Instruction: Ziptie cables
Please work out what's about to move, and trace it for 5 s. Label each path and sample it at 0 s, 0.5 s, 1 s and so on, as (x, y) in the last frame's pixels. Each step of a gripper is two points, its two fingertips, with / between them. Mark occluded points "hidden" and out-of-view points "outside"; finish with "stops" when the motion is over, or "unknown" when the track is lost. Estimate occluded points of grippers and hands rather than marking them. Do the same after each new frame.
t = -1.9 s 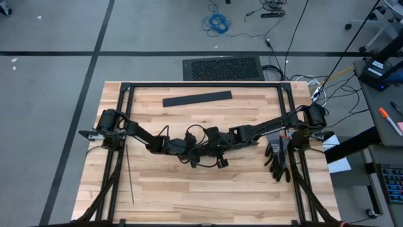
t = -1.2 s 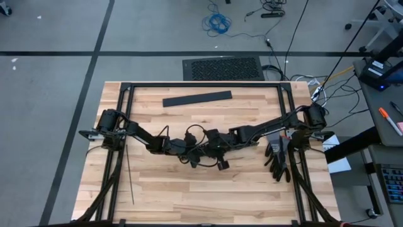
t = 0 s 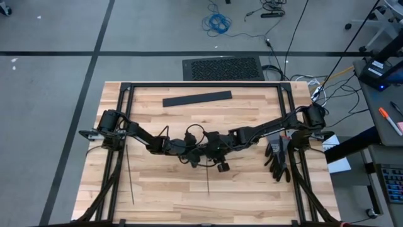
robot's right gripper: (208, 160)/(206, 155) (210, 158)/(209, 153) (207, 154)/(207, 154) (208, 154)/(208, 154) (207, 153)/(207, 153) (207, 149)/(207, 149) (208, 151)/(208, 151) (205, 153)/(205, 153) (205, 152)/(205, 152) (206, 154)/(206, 154) (208, 153)/(208, 153)

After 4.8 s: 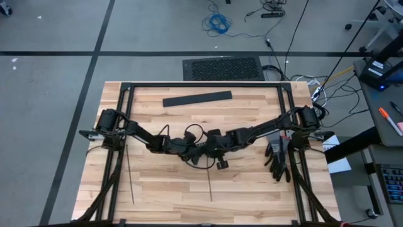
black slotted cable duct: (219, 146) (219, 146) (219, 145) (218, 145) (219, 145) (219, 145) (220, 151) (222, 161) stops
black zip tie: (208, 172) (208, 167) hidden hidden (210, 170) (210, 171) (209, 178) (208, 189) (209, 193) stops
robot's left gripper: (203, 153)/(203, 154) (203, 154)/(203, 154) (203, 154)/(204, 154) (204, 154)/(204, 154) (204, 154)/(204, 154) (204, 153)/(204, 153) (207, 158)/(207, 159) (208, 155)/(208, 157) (203, 161)/(204, 164) (204, 163)/(204, 165) (206, 170)/(206, 172)
robot's right gripper: (208, 153)/(208, 153) (211, 152)/(211, 152) (208, 146)/(208, 146) (206, 149)/(206, 149) (209, 153)/(209, 153) (211, 149)/(211, 149) (217, 133)/(217, 131) (226, 141)/(226, 140) (247, 149)/(247, 148) (251, 162)/(251, 161) (250, 173)/(250, 171)

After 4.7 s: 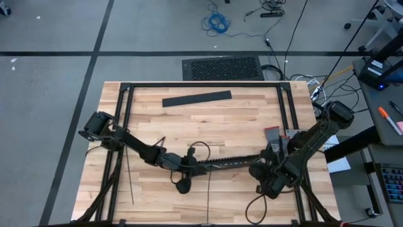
black slotted cable duct: (224, 163) (224, 163) (224, 163) (223, 162) (221, 156) (210, 152) (197, 153) (193, 153) (189, 149) (187, 151) (186, 157)
black zip tie: (208, 194) (208, 193) (208, 193) (207, 191) (204, 183) (196, 181) (186, 184) (183, 185) (173, 171) (170, 171) (169, 183)
robot's left gripper: (207, 172)/(207, 174) (205, 170)/(205, 173) (200, 168)/(200, 175) (200, 166)/(200, 173) (196, 162)/(196, 162) (188, 159)/(188, 159) (179, 159)/(179, 159) (178, 156)/(179, 162) (178, 154)/(182, 163) (180, 152)/(183, 162) (181, 150)/(185, 159)
robot's right gripper: (252, 172)/(252, 171) (245, 173)/(245, 169) (243, 170)/(242, 161) (245, 167)/(245, 159) (243, 160)/(243, 160) (231, 152)/(231, 152) (219, 156)/(219, 155) (217, 156)/(217, 156) (214, 157)/(214, 157) (207, 157)/(207, 155) (213, 157)/(213, 152)

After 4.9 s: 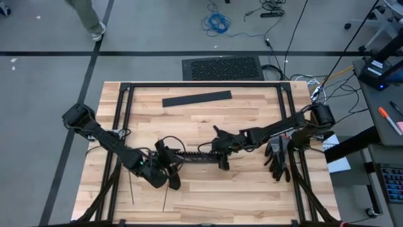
black slotted cable duct: (185, 157) (192, 157) (194, 156) (182, 156) (179, 156) stops
flat black duct cover: (197, 98) (197, 98) (197, 98) (197, 98) (197, 98) (197, 98) (197, 98) (197, 98) (197, 98) (200, 100) (209, 107)
black zip tie: (168, 183) (177, 183) (176, 184) (164, 184) stops
robot's left gripper: (181, 150)/(185, 160) (183, 149)/(188, 158) (179, 145)/(184, 153) (180, 146)/(185, 155) (180, 145)/(185, 154) (172, 131)/(179, 138) (168, 119)/(175, 126) (165, 115)/(170, 122) (165, 109)/(171, 116) stops
robot's right gripper: (209, 158)/(209, 153) (231, 159)/(231, 157) (233, 157)/(233, 156) (220, 159)/(221, 158) (217, 160)/(217, 153) (209, 129)/(211, 119) (201, 108)/(200, 97) (194, 100)/(192, 91) (202, 99)/(201, 90) (205, 102)/(205, 94) (216, 110)/(217, 106)

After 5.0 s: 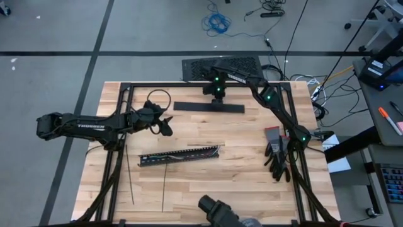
flat black duct cover: (209, 107) (208, 109) (208, 109) (208, 109) (208, 109) (208, 109) (211, 111) (216, 113) (220, 115) (223, 117) (224, 119)
robot's right gripper: (216, 109)/(217, 105) (212, 110)/(212, 104) (217, 106)/(220, 100) (206, 108)/(208, 101) (202, 111)/(203, 104) (207, 113)/(208, 103) (218, 116)/(219, 109) (220, 114)/(222, 107) (208, 116)/(209, 109) (209, 117)/(212, 108) (208, 119)/(212, 109)

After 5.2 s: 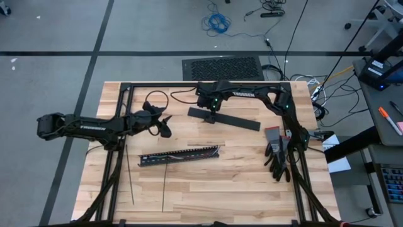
flat black duct cover: (224, 119) (224, 119) (224, 119) (224, 119) (226, 119) (234, 120) (243, 122) (253, 124) (262, 135) (261, 140) (259, 143)
robot's left gripper: (167, 109)/(172, 116) (168, 111)/(174, 118) (169, 111)/(174, 118) (169, 111)/(174, 118) (169, 111)/(174, 118) (172, 110)/(176, 117) (179, 111)/(183, 119) (184, 116)/(188, 124) (209, 138)/(210, 147) (210, 149)/(212, 158) (211, 147)/(212, 156)
robot's right gripper: (208, 120)/(211, 109) (211, 123)/(215, 112) (213, 120)/(217, 111) (214, 119)/(217, 111) (215, 119)/(218, 112) (218, 113)/(220, 106) (231, 118)/(230, 109) (243, 130)/(242, 121) (255, 141)/(253, 132) (253, 149)/(250, 140) (250, 150)/(248, 141)

